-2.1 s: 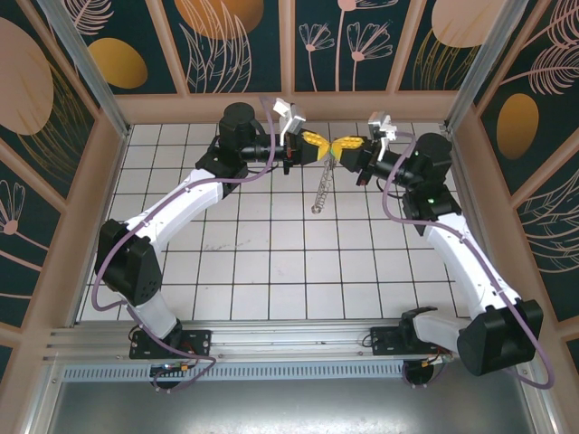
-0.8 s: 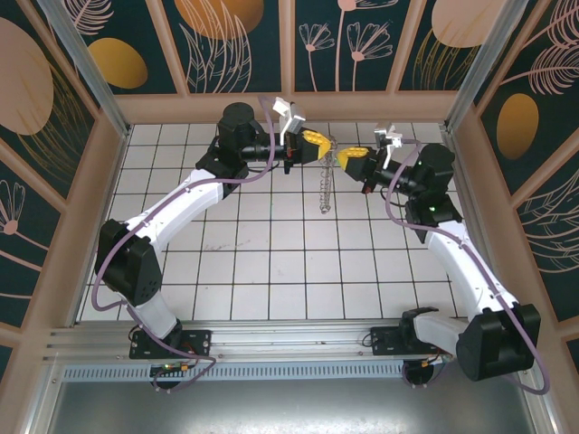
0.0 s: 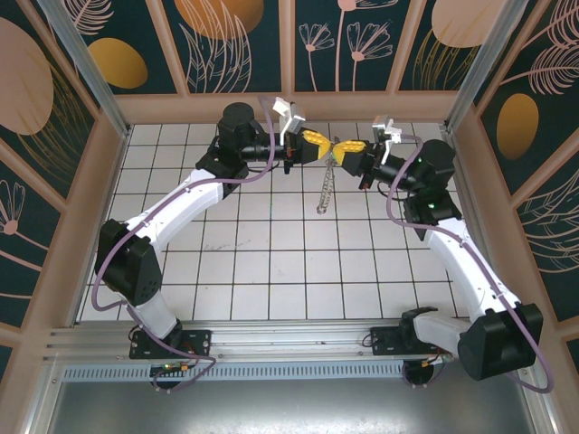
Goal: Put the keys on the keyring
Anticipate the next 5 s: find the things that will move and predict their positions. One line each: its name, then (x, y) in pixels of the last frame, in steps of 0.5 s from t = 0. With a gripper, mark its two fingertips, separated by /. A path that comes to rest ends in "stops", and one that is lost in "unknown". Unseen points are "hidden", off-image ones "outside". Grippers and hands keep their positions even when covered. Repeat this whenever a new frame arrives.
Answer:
large metal keyring holder: (327, 177) (327, 175) (325, 175) (324, 176) (324, 176) (324, 175) (325, 176) (323, 177) (326, 174) (329, 174) (329, 165)
robot's right gripper: (335, 148)/(335, 148) (335, 143)/(336, 142) (337, 141)/(337, 141) (340, 144)/(340, 144) (340, 145)/(340, 145) (342, 146)/(342, 145) (339, 144)/(339, 144) (339, 148)/(339, 148) (341, 147)/(345, 142) (346, 147)/(355, 136) (331, 157)/(340, 147)

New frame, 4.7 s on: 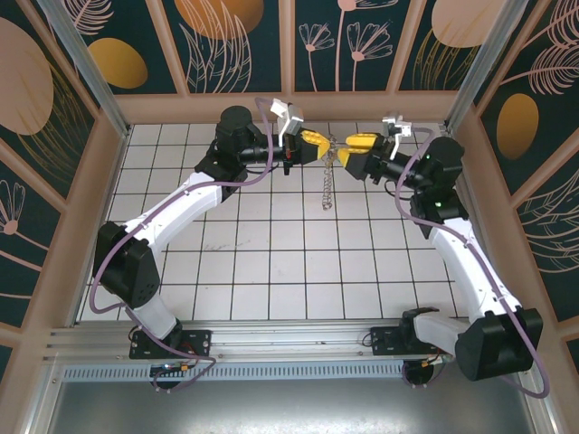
large metal keyring holder: (329, 174) (329, 159) (327, 170) (325, 180) (328, 162) (331, 165) (325, 174) (318, 178) stops
robot's left gripper: (327, 144)/(327, 144) (327, 144)/(327, 144) (327, 144)/(327, 144) (328, 141)/(328, 141) (328, 138)/(328, 138) (328, 138)/(328, 138) (328, 138)/(328, 138) (327, 136)/(327, 136) (315, 119)/(322, 132) (308, 118)/(318, 132) (304, 126)/(309, 139)
robot's right gripper: (340, 150)/(347, 140) (336, 158)/(343, 152) (350, 152)/(360, 144) (346, 144)/(353, 135) (340, 146)/(345, 136) (336, 145)/(339, 136) (334, 141)/(336, 134) (334, 136)/(334, 136) (336, 139)/(336, 139) (337, 141)/(337, 141) (332, 147)/(332, 147)

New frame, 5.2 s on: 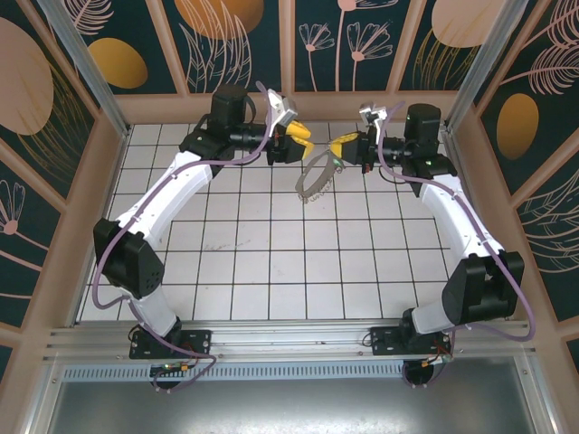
robot's left gripper: (308, 135)/(311, 146) (313, 143)/(314, 152) (316, 145)/(316, 152) (317, 141)/(317, 149) (317, 139)/(317, 144) (318, 144)/(318, 145) (319, 145)/(319, 148) (321, 146)/(321, 150) (322, 147)/(322, 152) stops

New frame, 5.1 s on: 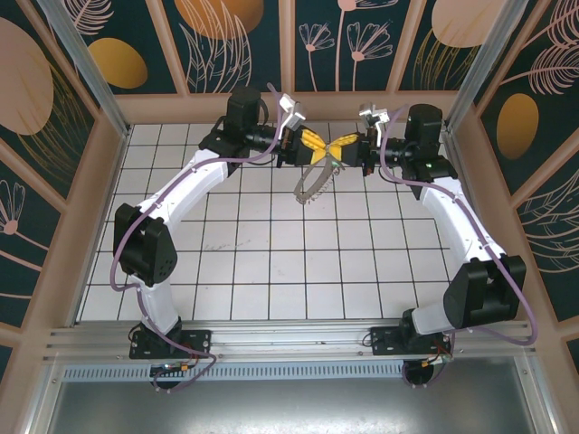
large metal keyring holder: (316, 176) (316, 175) (326, 180) (337, 184) (339, 184) (341, 184) (336, 185) (329, 185) (327, 176) stops
robot's left gripper: (325, 149)/(325, 154) (325, 149)/(325, 149) (328, 147)/(328, 147) (334, 151)/(334, 151) (338, 155)/(338, 155) (338, 154)/(338, 154) (338, 154)/(338, 154) (337, 152)/(337, 152) (326, 128)/(332, 145) (318, 115)/(322, 135) (325, 136)/(325, 149)
robot's right gripper: (329, 148)/(329, 148) (329, 147)/(329, 147) (329, 145)/(330, 142) (336, 147)/(341, 138) (350, 143)/(356, 133) (351, 157)/(355, 149) (345, 157)/(347, 154) (344, 156)/(344, 156) (344, 149)/(344, 149) (342, 144)/(342, 144) (337, 148)/(337, 148)

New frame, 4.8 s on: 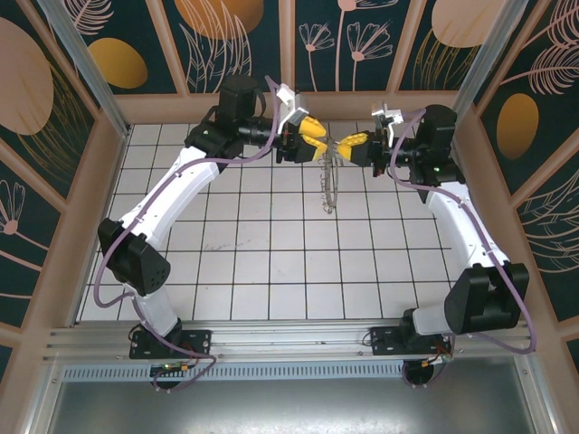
large metal keyring holder: (329, 176) (328, 178) (327, 179) (326, 179) (325, 179) (325, 179) (325, 180) (321, 180) (323, 179) (342, 184) (330, 175)
key with green tag: (337, 156) (336, 157) (336, 158) (335, 158) (335, 158) (335, 157) (335, 158) (336, 159) (338, 161) (346, 172) (337, 156)
robot's left gripper: (323, 133)/(324, 146) (327, 139)/(327, 151) (327, 146)/(326, 155) (323, 150)/(322, 165) (322, 142)/(321, 159) (325, 145)/(324, 159) (327, 147)/(326, 159) (330, 150)/(329, 157) (333, 150)/(333, 150) (337, 156)/(337, 156) (335, 147)/(335, 147)
robot's right gripper: (338, 147)/(339, 147) (337, 148)/(337, 148) (335, 149)/(335, 148) (335, 148)/(335, 148) (335, 149)/(335, 148) (335, 149)/(335, 149) (335, 149)/(335, 149) (335, 150)/(335, 150) (336, 150)/(336, 150) (363, 148)/(370, 138) (356, 154)/(363, 145)

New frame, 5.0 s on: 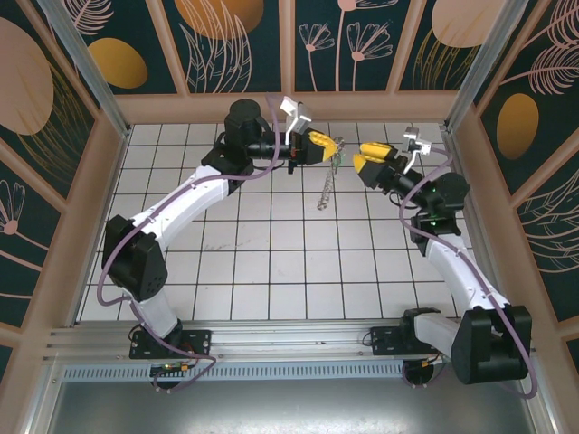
large metal keyring holder: (330, 175) (324, 179) (322, 182) (313, 179) (296, 173) (309, 173) (324, 165) (328, 164) (325, 167) (323, 169) (322, 171)
key with green tag: (337, 156) (338, 152) (339, 150) (334, 153) (326, 155) (330, 152) (330, 148) (329, 146) (328, 146) stops
robot's left gripper: (334, 147)/(334, 147) (332, 144)/(332, 144) (332, 143)/(332, 143) (330, 142)/(330, 142) (328, 139)/(328, 139) (329, 135)/(329, 135) (326, 134)/(326, 134) (325, 130)/(325, 130) (325, 130)/(325, 130) (323, 129)/(323, 129) (299, 116)/(305, 120)
robot's right gripper: (356, 154)/(362, 146) (343, 154)/(348, 145) (338, 151)/(338, 151) (331, 156)/(331, 156) (320, 160)/(322, 156) (360, 144)/(367, 138) (350, 128)/(353, 126) (336, 130)/(338, 127) (333, 128)/(333, 127) (332, 126)/(332, 126) (340, 124)/(340, 124)

